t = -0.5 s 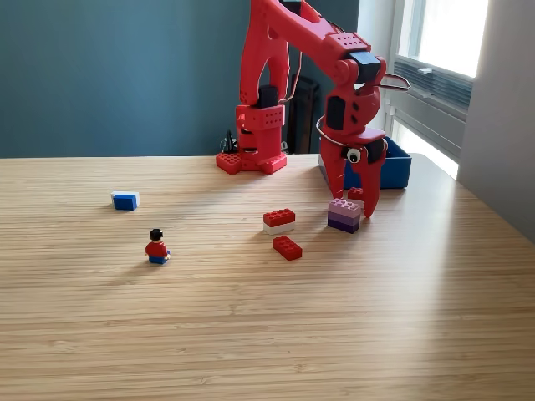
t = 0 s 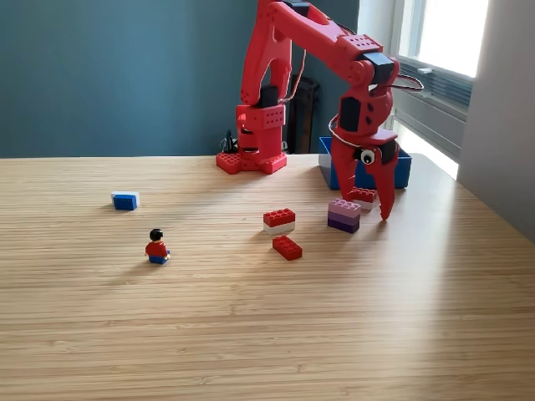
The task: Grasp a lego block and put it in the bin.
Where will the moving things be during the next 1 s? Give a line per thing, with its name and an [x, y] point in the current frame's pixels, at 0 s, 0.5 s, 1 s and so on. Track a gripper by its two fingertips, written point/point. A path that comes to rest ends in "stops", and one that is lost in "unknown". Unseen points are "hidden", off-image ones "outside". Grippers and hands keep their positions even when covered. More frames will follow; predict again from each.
gripper: [338, 216]/[359, 229] [332, 206]/[356, 223] [334, 204]/[348, 212]

